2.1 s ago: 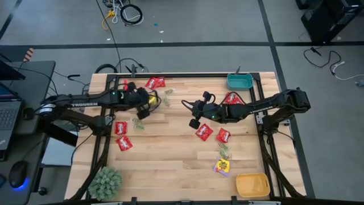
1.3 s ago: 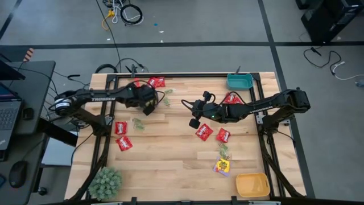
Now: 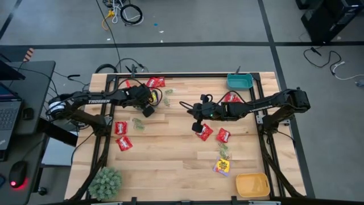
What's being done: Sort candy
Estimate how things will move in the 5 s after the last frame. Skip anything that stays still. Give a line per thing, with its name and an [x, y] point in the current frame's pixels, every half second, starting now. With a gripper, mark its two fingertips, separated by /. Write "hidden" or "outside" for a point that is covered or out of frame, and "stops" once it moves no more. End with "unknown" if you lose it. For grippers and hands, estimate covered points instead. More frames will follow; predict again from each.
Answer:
yellow candy packet: [222, 166] [222, 166] [222, 166] [222, 166] [218, 163] [213, 160] [211, 160] [211, 159] [211, 160] [210, 160] [204, 152]
robot's right gripper: [187, 112]/[188, 112] [198, 126]/[198, 123] [217, 161]/[218, 154] [229, 173]/[229, 166] [223, 163]/[223, 160] [216, 155]/[216, 154] [211, 152]/[210, 146] [212, 153]/[212, 149] [211, 153]/[211, 152] [213, 155]/[212, 150] [212, 152]/[212, 152]

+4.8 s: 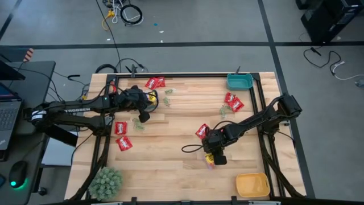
yellow candy packet: [210, 160] [198, 143] [184, 124] [179, 122] [177, 120] [166, 105] [153, 97] [149, 98] stops
robot's left gripper: [152, 103]/[152, 103] [160, 107]/[160, 107] [169, 118]/[169, 121] [174, 116]/[173, 122] [174, 118]/[174, 119] [164, 106]/[164, 106] [149, 97]/[149, 97] [145, 98]/[145, 99] [140, 91]/[143, 95] [148, 98]/[148, 98] [147, 97]/[147, 97]
robot's right gripper: [213, 156]/[212, 152] [205, 142]/[205, 142] [190, 123]/[190, 123] [186, 120]/[186, 120] [184, 119]/[184, 119] [186, 114]/[186, 111] [186, 114]/[187, 109] [186, 115]/[187, 110] stops

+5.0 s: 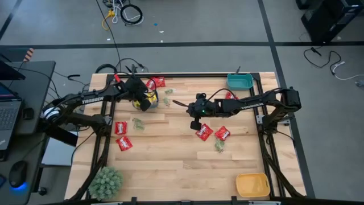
red candy packet: [230, 99] [230, 99] hidden [230, 99] [230, 99] [230, 97] [230, 97] [230, 97] [230, 96] [226, 89] [236, 81]
robot's left gripper: [147, 97]/[147, 97] [152, 93]/[152, 93] [161, 101]/[161, 101] [160, 102]/[160, 102] stops
robot's right gripper: [187, 112]/[187, 112] [189, 114]/[189, 114] [215, 107]/[216, 105] [223, 99]/[226, 94] [228, 101]/[229, 98] [221, 92]/[221, 92] [224, 98]/[225, 94] [226, 100]/[228, 96] [227, 99]/[227, 99] [222, 88]/[222, 88] [234, 78]/[234, 78]

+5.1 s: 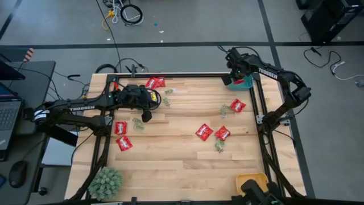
red candy packet: [238, 80] [232, 84] [226, 87] [226, 87] hidden [226, 87] stops
red candy packet: [238, 106] [238, 106] [238, 106] [238, 106] [238, 106] [238, 106] hidden hidden [225, 110] stops
teal container: [239, 81] [237, 83] [231, 86] stops
robot's right gripper: [234, 78]/[234, 78] [229, 83]/[229, 83] [224, 84]/[224, 84] [221, 83]/[223, 82] [224, 91]/[224, 91] [233, 108]/[235, 105] [236, 114]/[238, 107] [239, 109]/[239, 109] [232, 100]/[232, 100] [226, 99]/[226, 98] [224, 118]/[226, 111]

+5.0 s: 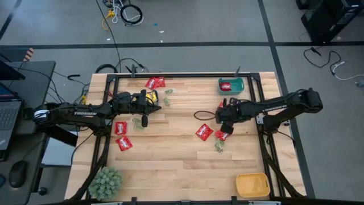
red candy packet: [225, 109] [224, 108] [224, 108] hidden hidden hidden [212, 106] hidden [233, 85] [234, 86] [231, 87]
robot's right gripper: [225, 119]/[227, 112] [226, 120]/[228, 114] [226, 117]/[228, 113] [221, 113]/[221, 113] [213, 103]/[213, 102] [211, 119]/[211, 112] [211, 113]/[211, 112] [207, 108]/[207, 108] [228, 86]/[228, 86] [233, 86]/[233, 86] [231, 85]/[232, 85]

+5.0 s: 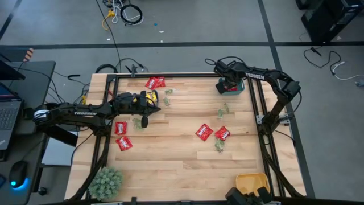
red candy packet: [152, 83] [152, 83] [152, 83] [152, 83] [152, 83] [152, 83] [154, 82] [169, 73] [185, 65] [193, 59] [193, 58]
robot's left gripper: [161, 109]/[161, 109] [160, 102]/[160, 102] [158, 88]/[158, 88] [159, 81]/[160, 83] [154, 77]/[159, 81] [154, 78]/[158, 82] [157, 76]/[157, 76] [172, 69]/[172, 69] [190, 58]/[190, 58] [193, 55]/[193, 55] [192, 53]/[192, 53]
robot's right gripper: [231, 85]/[232, 85] [224, 85]/[225, 84] [200, 88]/[200, 88] [199, 89]/[199, 89] [199, 90]/[199, 90] [198, 90]/[198, 90] [199, 89]/[199, 89] [190, 92]/[190, 92] [190, 79]/[192, 77] [191, 68]/[196, 63] [195, 64]/[195, 64]

